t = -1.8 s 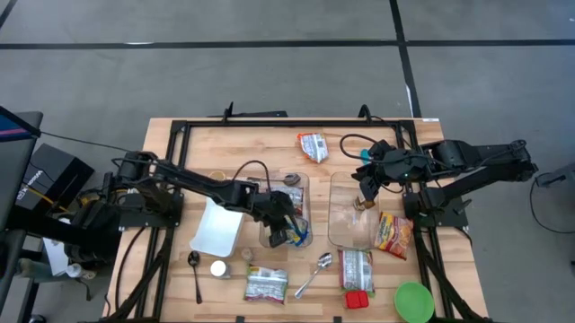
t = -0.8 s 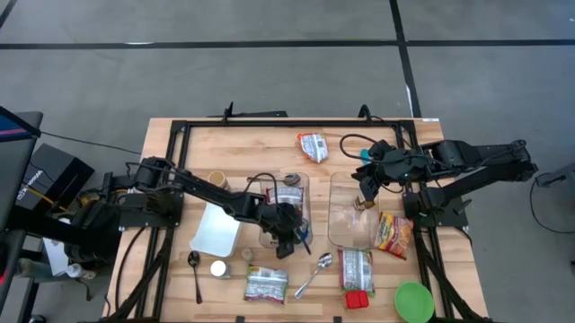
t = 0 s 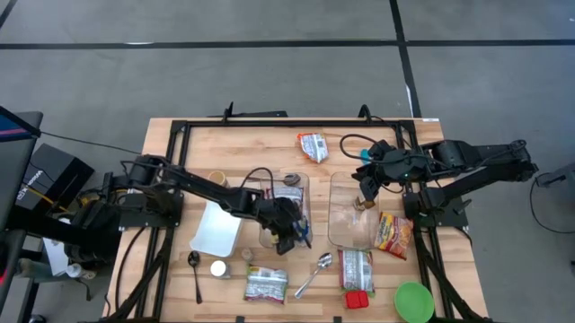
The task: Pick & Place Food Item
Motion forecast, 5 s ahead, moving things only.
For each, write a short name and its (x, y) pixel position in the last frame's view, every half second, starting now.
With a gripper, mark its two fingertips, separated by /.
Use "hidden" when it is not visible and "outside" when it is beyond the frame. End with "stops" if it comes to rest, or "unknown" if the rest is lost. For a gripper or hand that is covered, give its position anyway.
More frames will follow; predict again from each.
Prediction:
robot's left gripper: (300, 239)/(300, 239) (300, 202)/(300, 202) (254, 149)/(254, 149) (224, 159)/(224, 159) (217, 169)/(217, 169) (213, 165)/(213, 165) (212, 168)/(212, 168) (216, 167)/(216, 167) (216, 166)/(217, 168) (210, 161)/(223, 171) (209, 158)/(224, 170)
robot's right gripper: (352, 175)/(356, 170) (353, 175)/(357, 171) (353, 175)/(357, 170) (353, 167)/(358, 165) (370, 170)/(376, 170) (371, 167)/(377, 166) stops

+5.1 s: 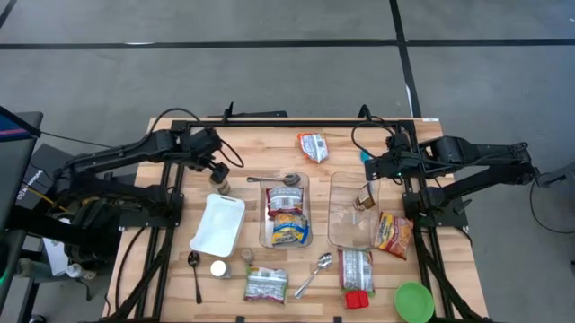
spice jar with tan lid: (219, 183) (219, 183) (219, 183) (219, 183) (219, 183) (219, 183) (220, 182) (223, 176) (232, 167) (248, 165) (269, 174)
robot's left gripper: (210, 159)/(225, 170) (211, 166)/(226, 177) (212, 175)/(227, 186) (211, 179)/(225, 189) (214, 179)/(226, 187) (214, 179)/(226, 187) (214, 179)/(226, 187) (216, 175)/(227, 183) (222, 157)/(233, 163) (243, 161)/(249, 164) (266, 174)/(272, 179)
robot's right gripper: (371, 164)/(377, 163) (371, 164)/(377, 163) (371, 164)/(377, 163) (371, 164)/(377, 163) (371, 164)/(377, 163) (371, 164)/(377, 163) (371, 164)/(377, 163) (371, 164)/(377, 163) (371, 164)/(377, 163) (371, 164)/(377, 163) (349, 163)/(353, 160)

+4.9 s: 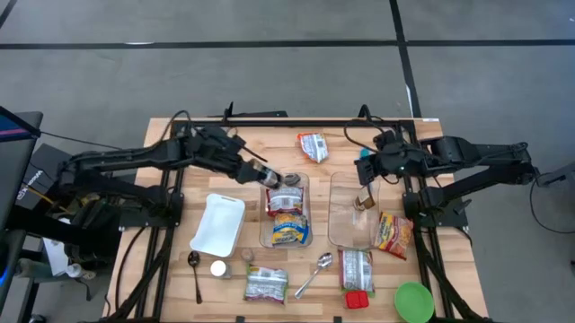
spice jar with tan lid: (264, 174) (287, 174) (288, 175) stops
robot's left gripper: (261, 173)/(267, 177) (281, 174)/(288, 175) (283, 175)/(290, 176) stops
robot's right gripper: (353, 162)/(358, 159) (332, 171)/(337, 167) (317, 169)/(321, 163) (310, 181)/(313, 174) (305, 181)/(309, 173) (298, 184)/(306, 166) (291, 186)/(299, 168) (289, 189)/(296, 171) stops

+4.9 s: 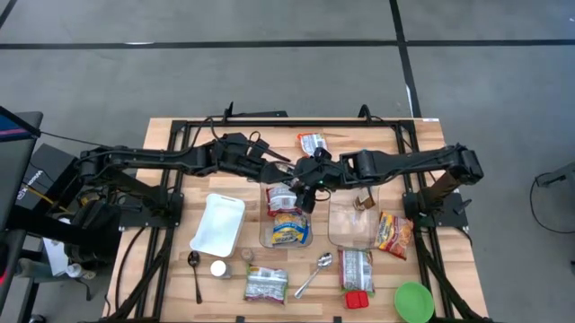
spice jar with tan lid: (290, 177) (295, 174) (304, 168) (314, 161) (314, 161) (298, 166) (296, 164) (295, 163) stops
robot's left gripper: (287, 176)/(292, 178) (287, 172)/(292, 177) (282, 158)/(285, 164) (276, 151)/(276, 165) (275, 167)/(276, 181) (275, 175)/(275, 187) (275, 178)/(274, 190) (275, 178)/(274, 190) (276, 176)/(275, 190) (285, 173)/(281, 187) (290, 172)/(285, 187)
robot's right gripper: (291, 189)/(298, 173) (297, 186)/(304, 171) (308, 183)/(316, 169) (315, 174)/(324, 160) (313, 175)/(324, 163) (297, 176)/(307, 165) (292, 173)/(302, 162) (293, 174)/(302, 162) (290, 174)/(299, 162) stops

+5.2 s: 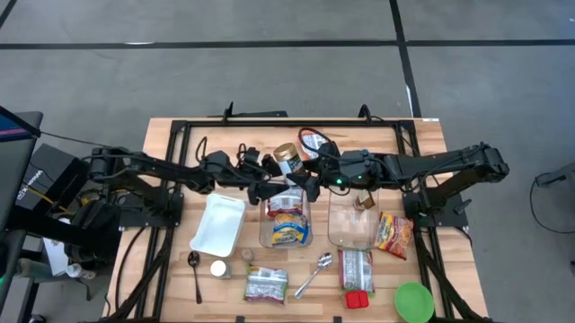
robot's left gripper: (294, 172)/(289, 187) (296, 172)/(291, 188) (299, 170)/(294, 186) (299, 172)/(296, 186) (299, 174)/(296, 185) (299, 174)/(296, 185) (301, 170)/(297, 185) stops

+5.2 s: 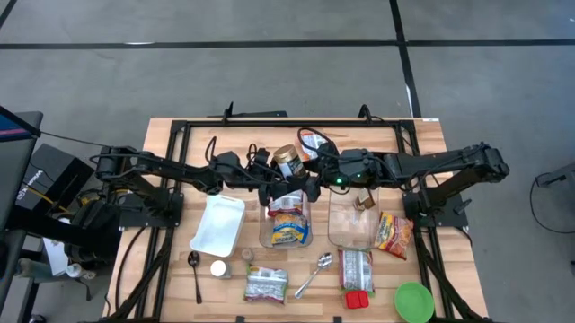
spice jar with tan lid: (290, 166) (291, 168) (293, 177) (295, 192) (296, 199) stops
robot's left gripper: (303, 174)/(300, 185) (303, 175)/(301, 186) (303, 186)/(300, 198) (299, 206)/(296, 220) (299, 208)/(295, 222) (298, 210)/(294, 225) (299, 210)/(295, 224) (299, 210)/(295, 224) (300, 209)/(295, 224) (300, 209)/(295, 225) (298, 205)/(292, 224)
robot's right gripper: (287, 177)/(297, 165) (297, 173)/(306, 160) (319, 166)/(328, 154) (324, 181)/(332, 167) (314, 193)/(319, 175) (303, 199)/(308, 180) (298, 207)/(302, 188) (294, 209)/(297, 193) (294, 208)/(297, 194) (294, 208)/(297, 194) (298, 207)/(302, 193)

